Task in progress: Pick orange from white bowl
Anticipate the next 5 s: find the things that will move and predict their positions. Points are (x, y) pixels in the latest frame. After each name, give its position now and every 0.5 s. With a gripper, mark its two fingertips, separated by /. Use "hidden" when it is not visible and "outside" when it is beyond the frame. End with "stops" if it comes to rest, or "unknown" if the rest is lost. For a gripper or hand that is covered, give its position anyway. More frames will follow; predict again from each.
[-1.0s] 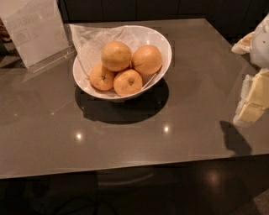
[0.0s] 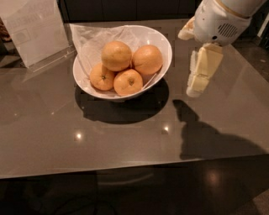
large orange: (116, 56) (116, 56) (116, 56) (116, 56) (116, 56) (116, 56) (116, 56) (116, 56) (116, 56) (115, 53) (113, 51)
robot gripper with cream fingers: (192, 94)/(180, 37) (166, 82)/(152, 31) (154, 79)/(141, 30) (146, 77)/(133, 31) (138, 75)/(125, 32) (131, 73)/(119, 34) (127, 72)/(117, 37) (122, 71)/(116, 40) (120, 71)/(114, 43) (119, 69)/(113, 41) (118, 67)/(111, 39)

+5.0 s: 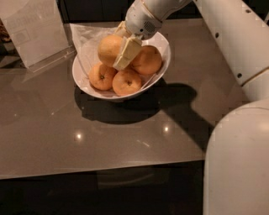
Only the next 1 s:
large orange: (113, 51) (125, 46) (140, 50)
robot gripper with cream fingers: (118, 67)/(111, 39) (129, 66)/(123, 32) (143, 72)/(139, 33)

